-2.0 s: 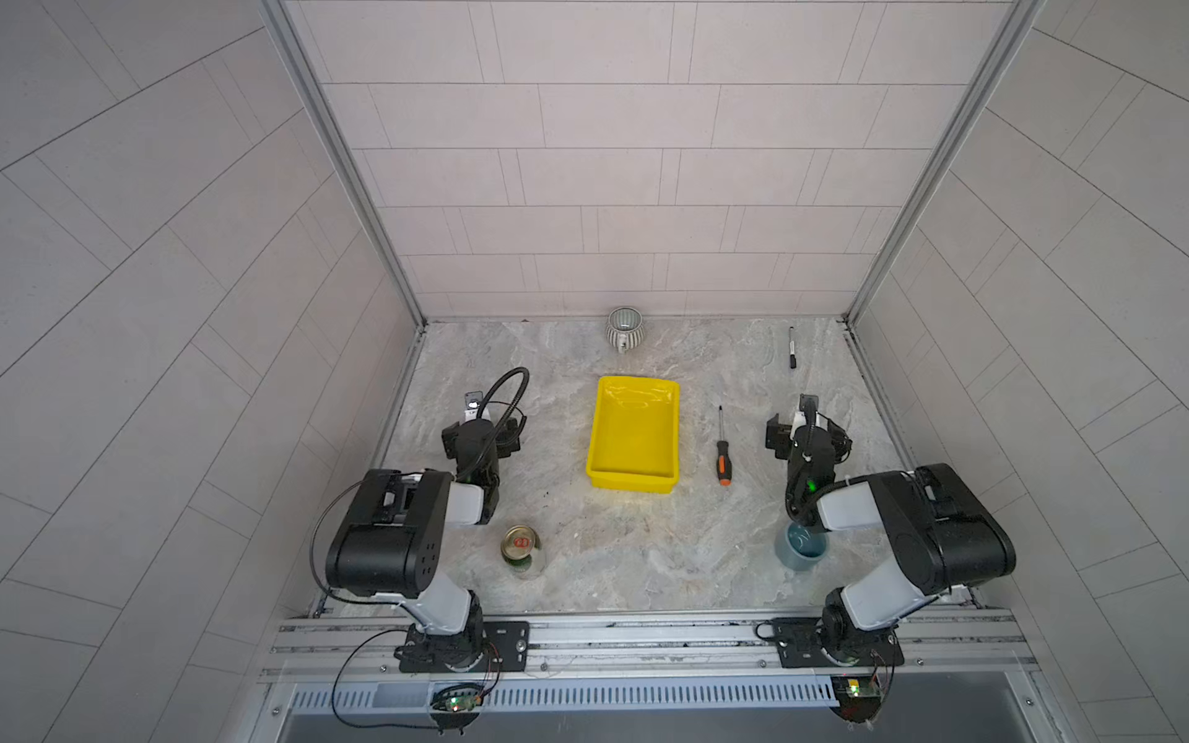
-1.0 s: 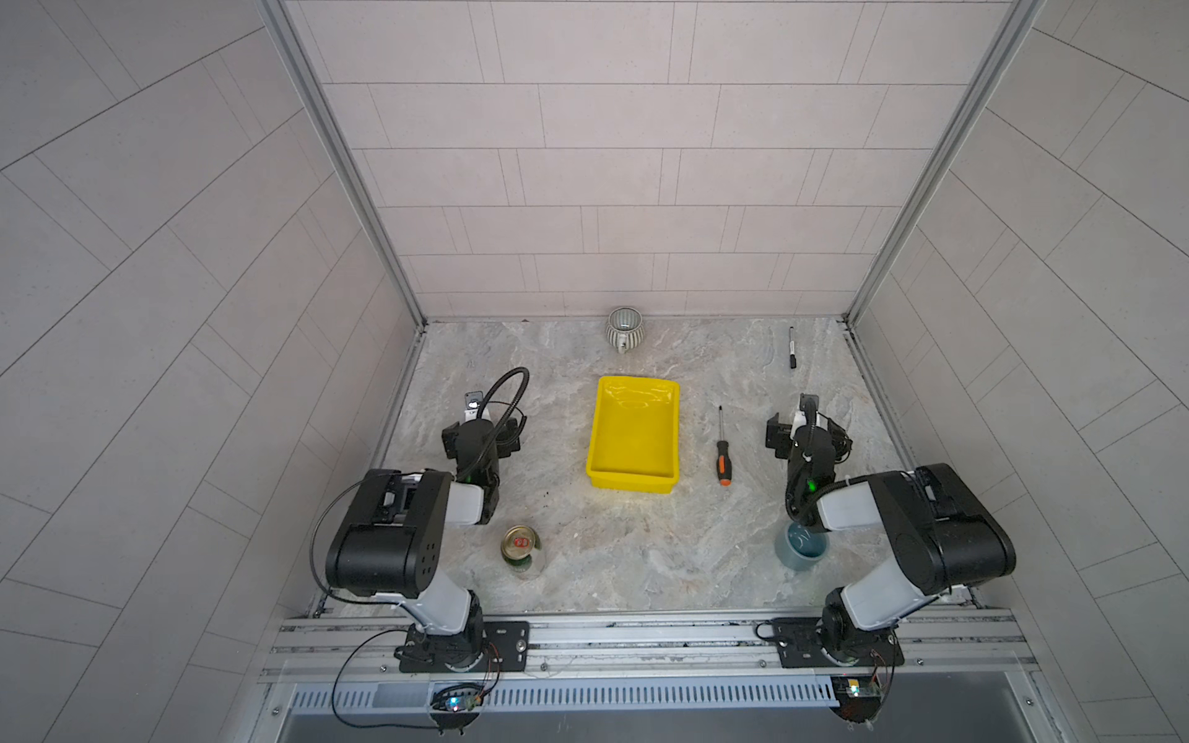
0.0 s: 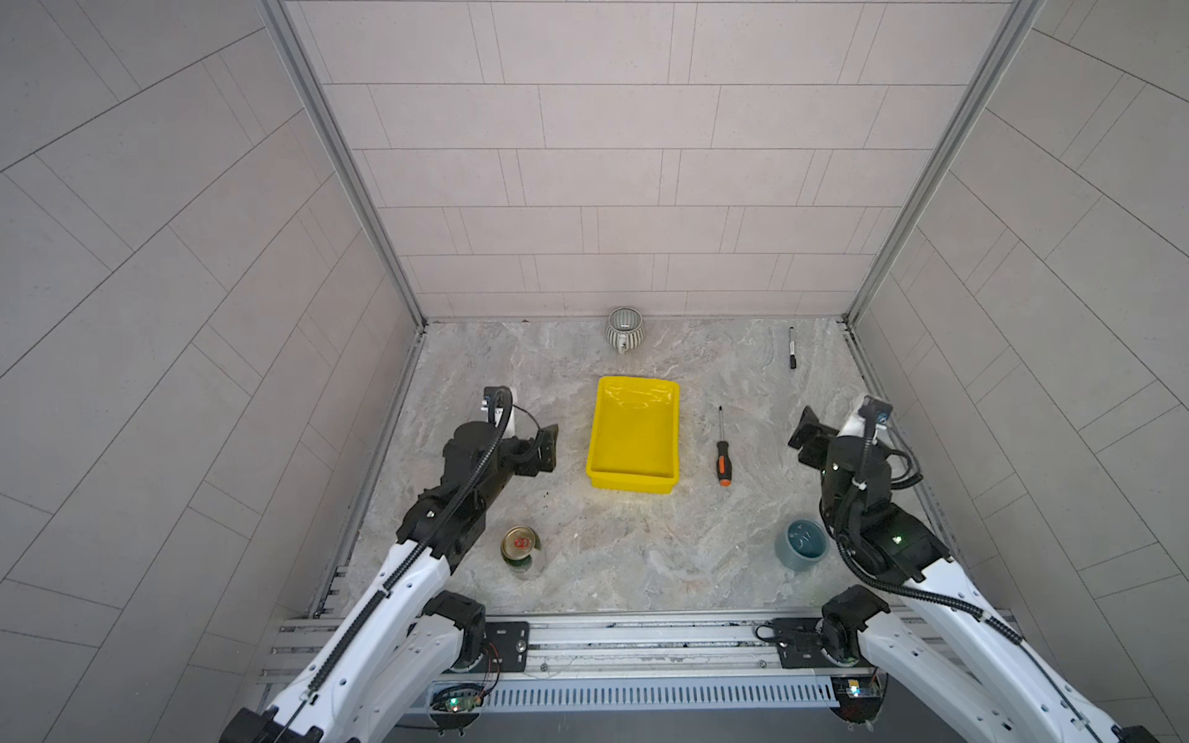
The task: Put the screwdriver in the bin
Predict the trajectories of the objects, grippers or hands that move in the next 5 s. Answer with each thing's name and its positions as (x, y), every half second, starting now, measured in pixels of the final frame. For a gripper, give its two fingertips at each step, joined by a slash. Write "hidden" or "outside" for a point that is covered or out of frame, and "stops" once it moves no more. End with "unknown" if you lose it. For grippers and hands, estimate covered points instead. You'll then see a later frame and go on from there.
screwdriver with black and orange handle: (723, 453) (723, 453) (723, 453) (723, 453) (723, 453) (723, 453) (732, 449) (646, 416) (633, 428) stops
left gripper: (542, 442)/(554, 427) (530, 477)/(544, 462) (481, 478)/(510, 461) (469, 467)/(506, 450) (463, 468)/(500, 453) (464, 468)/(502, 453) (490, 472)/(522, 463) stops
right gripper: (791, 440)/(808, 409) (776, 490)/(785, 464) (757, 480)/(772, 458) (724, 467)/(746, 460) (713, 466)/(736, 463) (715, 464)/(732, 463) (724, 462)/(741, 461) (633, 427)/(648, 433) (620, 438)/(634, 444) stops

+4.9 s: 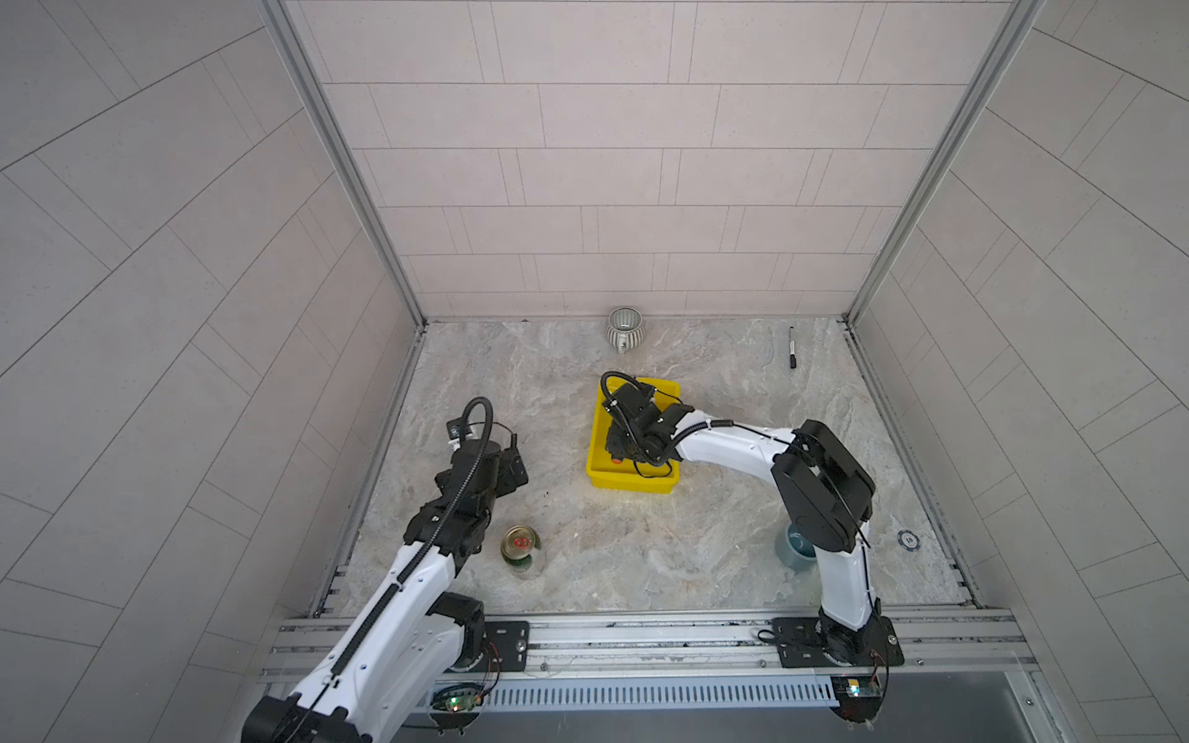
left gripper: (489, 474)/(520, 464) (489, 474)/(520, 464) (489, 474)/(520, 464) (489, 474)/(520, 464) (489, 474)/(520, 464) (489, 474)/(520, 464) (489, 474)/(520, 464) (489, 474)/(520, 464) (487, 474)/(519, 464) (476, 468)/(516, 456) (450, 425)/(523, 406)
right gripper: (611, 442)/(633, 450) (621, 437)/(643, 446) (670, 420)/(692, 427) (678, 426)/(701, 429) (724, 398)/(744, 403) (772, 398)/(802, 405) (776, 422)/(828, 428) stops

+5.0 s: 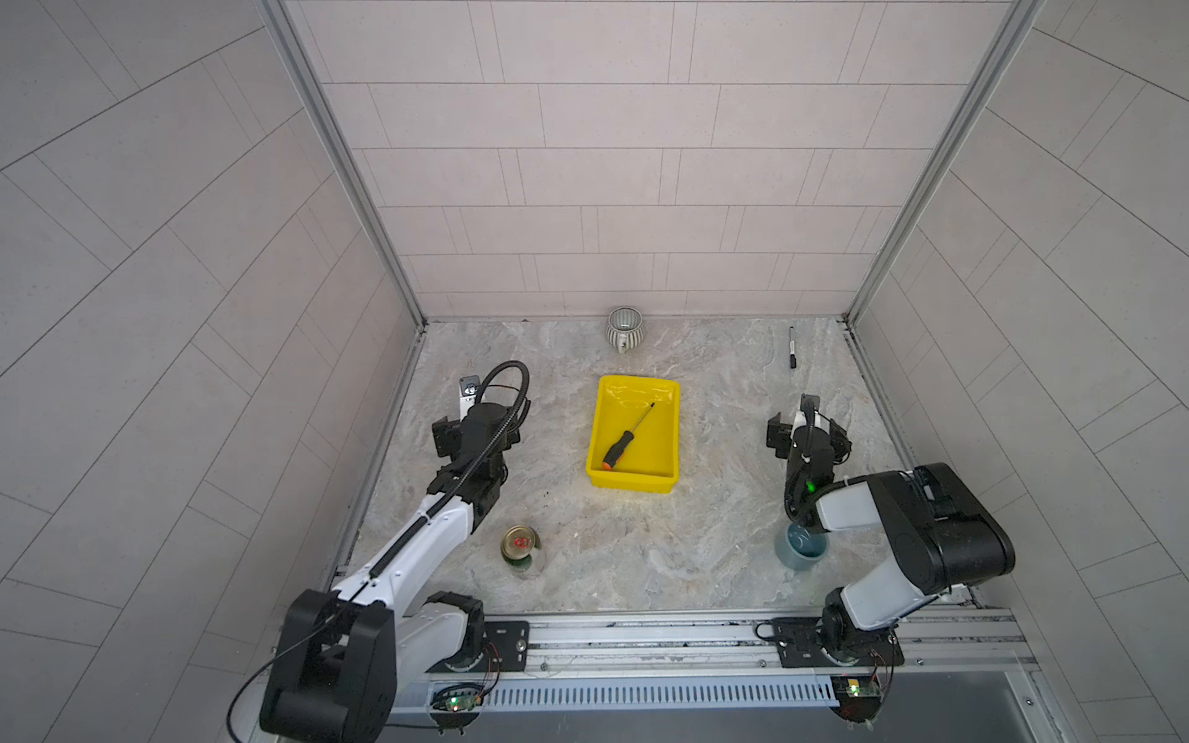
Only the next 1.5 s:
left gripper: (448, 422)/(524, 403) (450, 435)/(520, 420) stops

